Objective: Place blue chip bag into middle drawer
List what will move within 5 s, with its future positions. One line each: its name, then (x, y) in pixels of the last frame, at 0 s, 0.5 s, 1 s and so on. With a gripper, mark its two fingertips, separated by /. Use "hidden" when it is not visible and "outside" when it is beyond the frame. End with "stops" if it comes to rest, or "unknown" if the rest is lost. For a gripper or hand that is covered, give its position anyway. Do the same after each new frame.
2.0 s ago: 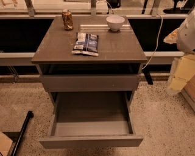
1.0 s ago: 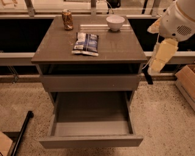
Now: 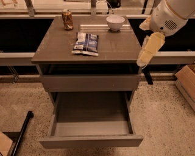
robot gripper with yellow fingers: (141, 65)/(139, 59) (119, 61)/(119, 55) (102, 55)/(103, 49) (94, 52)/(96, 45) (89, 51)/(91, 44) (83, 49)/(85, 42) (78, 45)/(80, 39) (74, 47)/(78, 40) (73, 47)/(77, 40) (74, 46)/(77, 40) (75, 45)/(77, 41)

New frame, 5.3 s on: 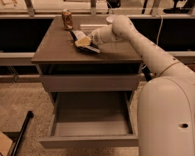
robot gripper with yellow fingers: (76, 44)/(77, 42) (76, 44)/(77, 42) (76, 44)/(77, 42) (76, 44)/(77, 42) (76, 44)/(77, 42) (74, 46)/(77, 40) (75, 46)/(78, 40) (77, 45)/(79, 40) (78, 45)/(80, 41) (83, 42)/(84, 40) (84, 39)/(85, 38)

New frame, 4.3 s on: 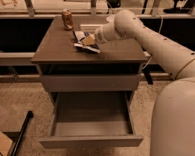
blue chip bag: (86, 42) (86, 42) (88, 47) (90, 54) (93, 62) (99, 72) (106, 83) (110, 92) (108, 97) (103, 104) (98, 111)
robot gripper with yellow fingers: (83, 43)/(83, 41) (84, 40)/(85, 39) (86, 44)/(86, 42) (88, 50)/(88, 48) (90, 56)/(90, 54) (98, 68)/(98, 66) (107, 80)/(107, 78) (112, 90)/(112, 88) (109, 94)/(109, 93) (105, 102)/(105, 100) (100, 109)/(100, 107)

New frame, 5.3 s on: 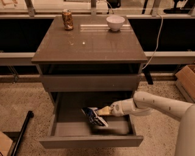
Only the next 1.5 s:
blue chip bag: (95, 116) (93, 117) (94, 121) (96, 125)
robot gripper with yellow fingers: (97, 113)/(97, 112) (95, 114)/(95, 112) (94, 114)/(94, 110) (92, 114)/(93, 109)

